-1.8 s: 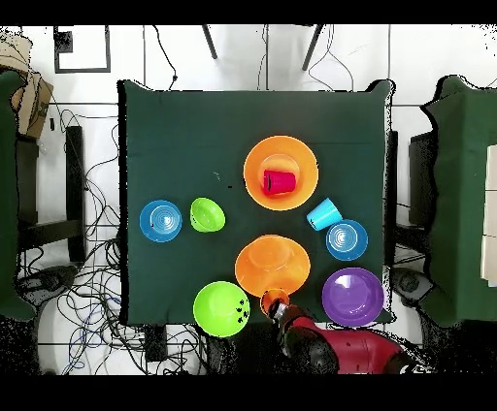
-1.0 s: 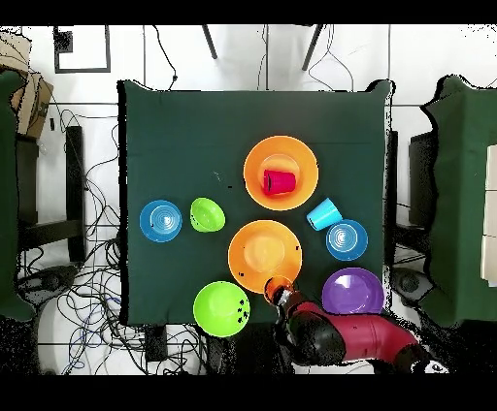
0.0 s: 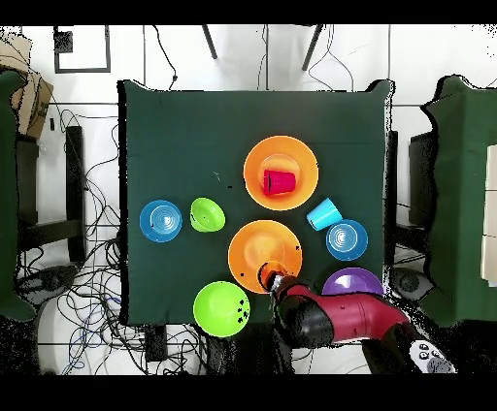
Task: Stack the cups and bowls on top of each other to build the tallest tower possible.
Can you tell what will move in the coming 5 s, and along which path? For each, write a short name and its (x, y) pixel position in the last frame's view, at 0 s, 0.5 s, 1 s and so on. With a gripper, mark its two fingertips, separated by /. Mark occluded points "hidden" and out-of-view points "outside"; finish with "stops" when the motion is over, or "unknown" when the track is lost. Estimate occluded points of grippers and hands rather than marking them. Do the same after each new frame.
small orange cup: (273, 276) (280, 265) (277, 264) (268, 265) stops
gripper: (282, 274)/(282, 274) (288, 265)/(288, 265) (285, 264)/(285, 264) (275, 266)/(275, 266) (276, 264)/(276, 264) (274, 262)/(277, 263) (270, 263)/(283, 267) (271, 263)/(284, 268) (278, 262)/(291, 267) (283, 262)/(296, 268) (284, 263)/(297, 270)

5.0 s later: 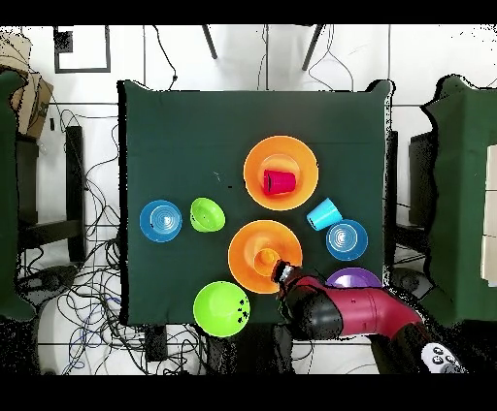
gripper: (284, 264)/(298, 270) (292, 266)/(304, 273) (298, 271)/(311, 278) (302, 286)/(315, 293) (310, 292)/(322, 299) (314, 292)/(326, 299) (310, 290)/(321, 297) (304, 285)/(317, 290) (305, 282)/(319, 285) (337, 280)/(352, 286) (332, 283)/(347, 288)

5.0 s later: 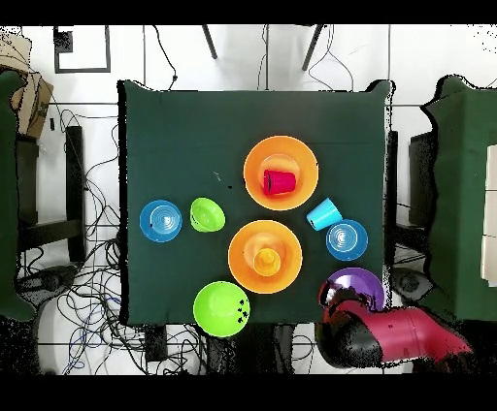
gripper: (332, 283)/(347, 288) (322, 283)/(338, 286) (326, 285)/(341, 288) (323, 285)/(338, 288) (323, 286)/(337, 289) (324, 287)/(339, 290) (324, 286)/(339, 288) (323, 282)/(338, 284) (328, 278)/(342, 280) (340, 272)/(355, 277) (340, 270)/(355, 274)

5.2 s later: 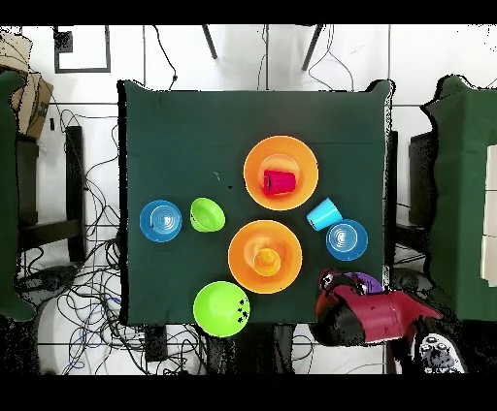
purple bowl: (356, 301) (356, 301) (356, 301) (356, 301) (358, 300) (358, 300) (360, 299) (362, 294) (363, 291) (358, 295) (353, 300)
gripper: (336, 270)/(351, 274) (325, 276)/(339, 279) (320, 283)/(335, 286) (318, 288)/(332, 291) (326, 295)/(326, 295) (327, 295)/(327, 295) (329, 293)/(330, 293) (338, 288)/(338, 288) (334, 284)/(334, 284) (327, 283)/(327, 283) (328, 292)/(328, 292)

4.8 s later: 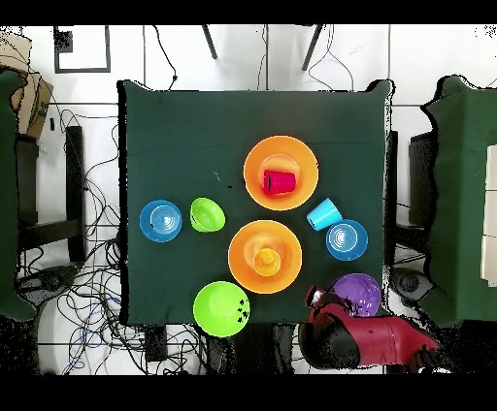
purple bowl: (355, 298) (350, 303) (335, 298) (319, 290) (311, 291) (312, 300) (288, 288) (284, 286) (289, 287) (292, 292) (296, 296)
gripper: (328, 289)/(328, 289) (322, 295)/(322, 295) (307, 292)/(307, 292) (289, 285)/(289, 285) (284, 288)/(284, 288) (282, 296)/(282, 296) (258, 291)/(258, 291) (255, 285)/(255, 285) (260, 289)/(260, 289) (260, 295)/(260, 295) (265, 297)/(265, 297)

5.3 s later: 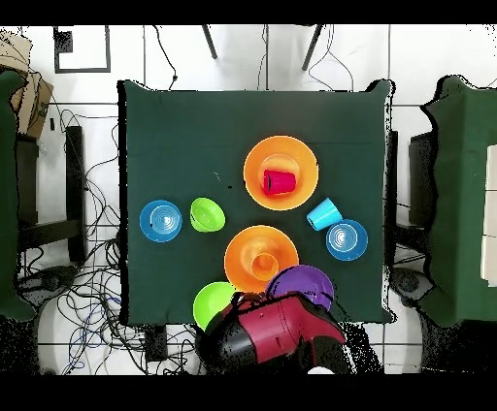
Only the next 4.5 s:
purple bowl: (300, 296) (299, 294) (301, 296) (301, 296) (298, 293) (295, 293) (294, 294) (290, 295) (284, 295) (279, 295)
gripper: (268, 296)/(268, 296) (267, 294)/(267, 294) (267, 295)/(267, 295) (269, 297)/(269, 297) (265, 291)/(265, 291) (264, 288)/(264, 288) (262, 288)/(262, 288) (261, 287)/(261, 287) (254, 286)/(254, 286) (247, 285)/(247, 285)

